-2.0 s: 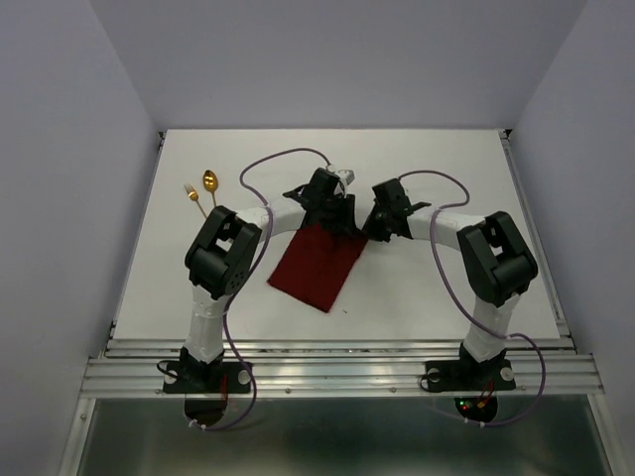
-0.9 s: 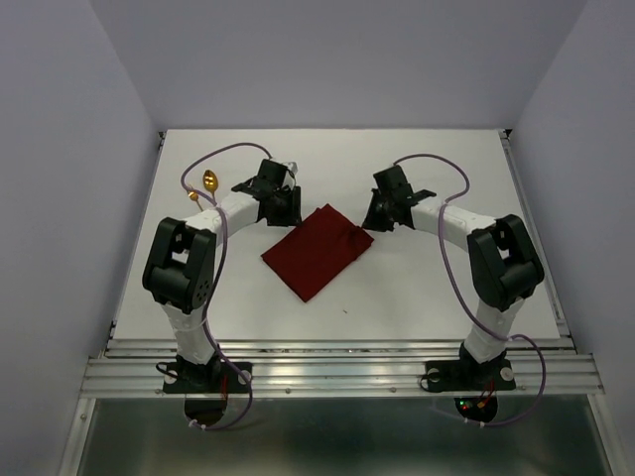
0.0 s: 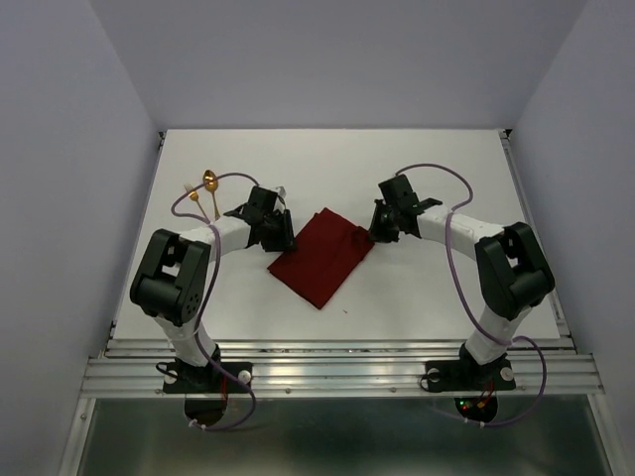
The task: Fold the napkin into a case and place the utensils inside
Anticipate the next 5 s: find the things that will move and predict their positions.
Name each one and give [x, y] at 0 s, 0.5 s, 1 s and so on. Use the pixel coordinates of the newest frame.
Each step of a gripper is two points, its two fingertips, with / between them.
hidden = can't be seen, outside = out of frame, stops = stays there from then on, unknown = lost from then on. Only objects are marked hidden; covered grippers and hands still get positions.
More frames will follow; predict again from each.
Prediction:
dark red napkin: [321, 257] [320, 258] [320, 258] [320, 258] [321, 259] [322, 261] [324, 261] [325, 262] [330, 264] [334, 263] [336, 263]
robot's left gripper: [288, 248]/[297, 247] [286, 240]/[301, 237] [297, 221]/[309, 220] [302, 220]/[312, 220] [313, 220]/[313, 220] [319, 219]/[319, 219] [330, 211]/[330, 211] [340, 220]/[340, 220] [348, 227]/[348, 227] [351, 228]/[351, 228] [354, 229]/[354, 229]

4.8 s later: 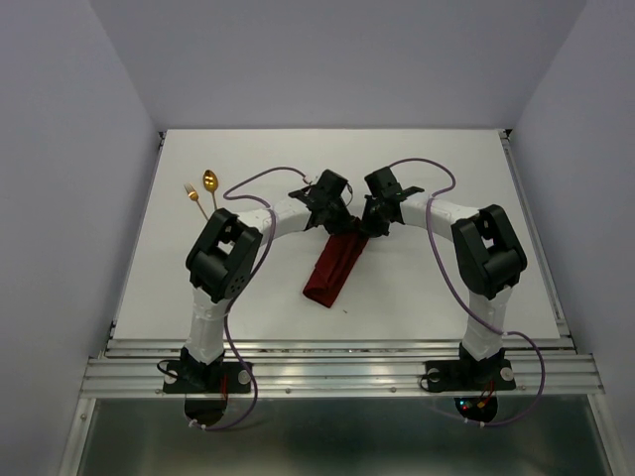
dark red napkin: [336, 263] [336, 263] [336, 263] [336, 264] [336, 264] [336, 264] [336, 264] [338, 266] [341, 273] [344, 280] [344, 280]
robot's left gripper: [353, 228]/[353, 228] [355, 232]/[355, 232] [349, 233]/[357, 230] [345, 226]/[345, 226] [336, 243]/[336, 243] [336, 240]/[336, 240] [338, 238]/[338, 238] [340, 239]/[340, 239] [337, 255]/[337, 255] [332, 256]/[334, 256] [364, 243]/[376, 245]
robot's right gripper: [361, 235]/[361, 235] [360, 235]/[361, 235] [360, 236]/[361, 236] [363, 235]/[363, 236] [371, 228]/[376, 229] [360, 230]/[383, 238] [353, 239]/[370, 246] [359, 240]/[363, 241] [360, 240]/[360, 240] [370, 257]/[379, 263] [406, 240]/[416, 250]

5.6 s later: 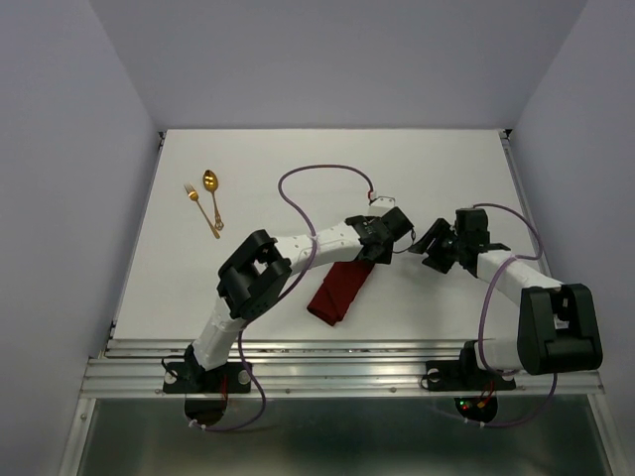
robot's left gripper: [364, 254]/[381, 257] [367, 254]/[381, 256] [373, 256]/[374, 256] [368, 255]/[368, 255] [371, 251]/[371, 251] [371, 250]/[371, 250] [367, 251]/[367, 251] [366, 248]/[366, 248] [366, 248]/[366, 248] [365, 244]/[365, 244] [365, 243]/[365, 243]
robot's right gripper: [409, 249]/[421, 260] [408, 250]/[421, 262] [408, 250]/[421, 262] [403, 254]/[418, 264] [381, 258]/[393, 265] [373, 257]/[377, 261] [377, 255]/[377, 255] [377, 243]/[384, 247] [370, 242]/[377, 244] [373, 245]/[378, 246] [366, 243]/[373, 244]

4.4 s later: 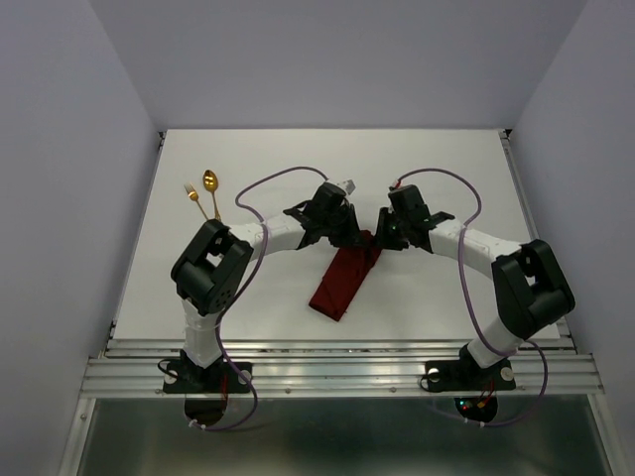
robot's left gripper: [365, 243]/[365, 243] [365, 243]/[365, 243] [366, 242]/[366, 242] [366, 244]/[366, 244] [365, 247]/[365, 247] [363, 252]/[363, 252] [363, 259]/[363, 259] [368, 259]/[368, 259] [361, 255]/[371, 255] [360, 257]/[361, 257] [361, 251]/[361, 251]

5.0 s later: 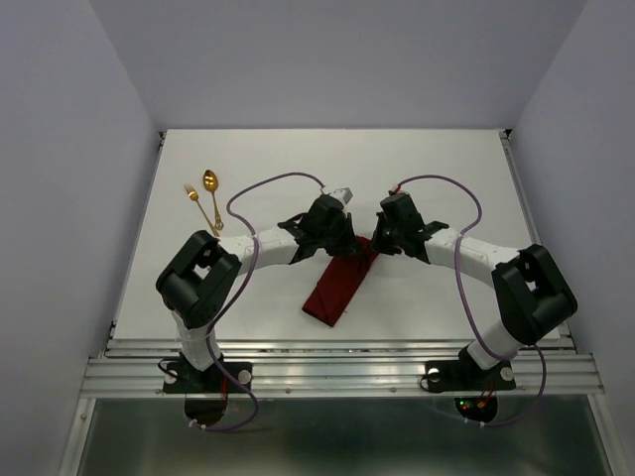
robot's right gripper: [370, 245]/[370, 245] [370, 245]/[370, 245] [369, 246]/[369, 246] [367, 247]/[367, 247] [380, 247]/[382, 247] [378, 249]/[382, 250] [375, 248]/[379, 249] [374, 247]/[377, 247] stops

